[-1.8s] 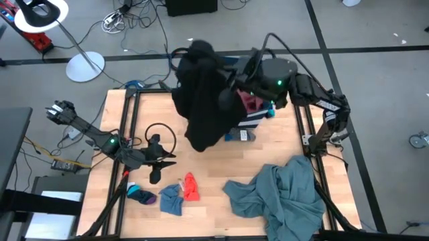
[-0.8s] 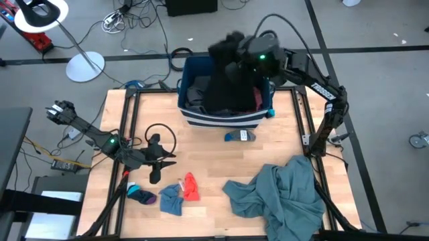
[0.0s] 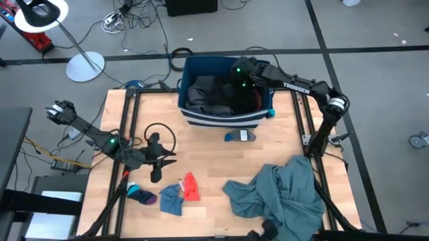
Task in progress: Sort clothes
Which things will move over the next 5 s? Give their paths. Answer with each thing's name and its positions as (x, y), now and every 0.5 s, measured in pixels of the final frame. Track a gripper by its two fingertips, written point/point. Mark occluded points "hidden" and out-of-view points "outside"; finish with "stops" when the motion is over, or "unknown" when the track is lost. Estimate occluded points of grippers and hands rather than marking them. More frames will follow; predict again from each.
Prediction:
teal shirt: (280, 197) (280, 197) (280, 197) (280, 197) (280, 197) (280, 197) (280, 197) (280, 197) (277, 197) (273, 194) (265, 188)
robot's right gripper: (232, 89)/(232, 89) (233, 95)/(236, 94) (236, 85)/(243, 82) (254, 99)/(259, 94) (263, 125)/(270, 119) (272, 149)/(278, 144) (288, 178)/(293, 173) (296, 194)/(301, 188) (287, 210)/(294, 197) (281, 208)/(283, 203) (287, 198)/(287, 197)

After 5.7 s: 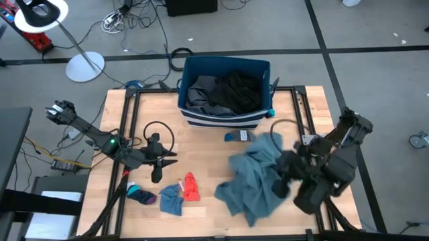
teal shirt: (255, 179) (234, 142) (214, 104) (224, 74) (214, 92) (217, 103) (218, 106) stops
robot's right gripper: (269, 163)/(269, 163) (245, 122)/(245, 121) (235, 53)/(235, 53) (241, 8)/(241, 7) (222, 40)/(222, 39) (232, 78)/(232, 77) (238, 99)/(238, 98) (236, 101)/(240, 98) (236, 94)/(244, 87) (247, 111)/(254, 103) (251, 144)/(257, 136)

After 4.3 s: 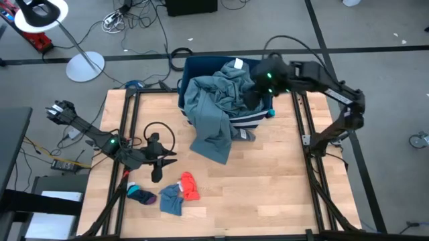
teal shirt: (220, 106) (220, 106) (219, 105) (219, 104) (219, 104) (218, 98) (216, 98) (219, 100) stops
robot's right gripper: (242, 97)/(250, 90) (249, 135)/(255, 126) (242, 149)/(247, 143) (227, 138)/(232, 132) (203, 136)/(204, 135) (198, 107)/(198, 107) (217, 59)/(217, 59) (223, 76)/(223, 76) (218, 96)/(218, 96) (217, 98)/(218, 97) (225, 86)/(230, 82)

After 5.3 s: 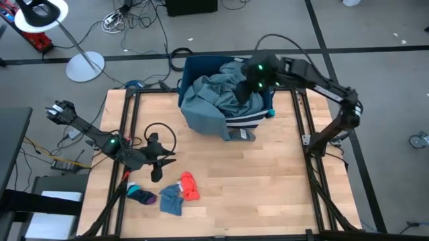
teal shirt: (220, 102) (220, 100) (219, 98) (219, 96) (222, 93) (226, 88) stops
robot's right gripper: (232, 91)/(237, 87) (236, 127)/(241, 120) (224, 133)/(228, 127) (212, 124)/(214, 120) (204, 100)/(204, 100) (228, 65)/(228, 65) (217, 90)/(217, 90) (216, 103)/(216, 102) (218, 91)/(222, 88) (238, 88)/(241, 84) (250, 129)/(253, 123)

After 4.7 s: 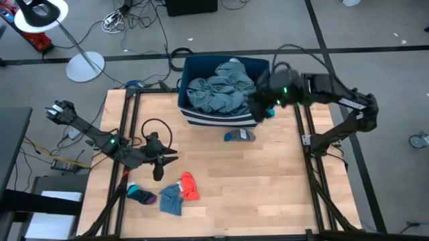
gray sock with blue toe: (240, 136) (240, 136) (240, 136) (240, 136) (238, 138) (235, 144) (234, 148) (228, 128) (224, 108) (224, 97) (224, 87)
robot's right gripper: (245, 101)/(248, 96) (254, 145)/(257, 140) (246, 151)/(250, 147) (243, 144)/(250, 136) (239, 141)/(246, 133) (238, 141)/(239, 140) (239, 152)/(239, 151) (234, 138)/(235, 138) (234, 85)/(235, 84) (228, 80)/(231, 78) (229, 83)/(237, 76)

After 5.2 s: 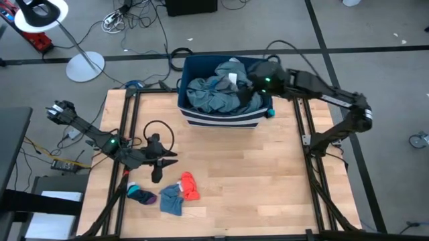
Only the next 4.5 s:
red sock: (190, 187) (190, 187) (190, 187) (190, 187) (194, 186) (201, 181) (210, 171) (223, 127) (214, 82) (204, 77)
robot's left gripper: (177, 155)/(178, 161) (173, 165)/(173, 171) (178, 171)/(179, 177) (184, 178)/(185, 183) (191, 181)/(192, 186) (198, 180)/(198, 181) (208, 168)/(208, 168) (219, 125)/(219, 125) (210, 80)/(210, 80) (199, 62)/(202, 64)
robot's right gripper: (236, 86)/(245, 78) (249, 123)/(255, 114) (247, 160)/(252, 153) (248, 171)/(252, 163) stops

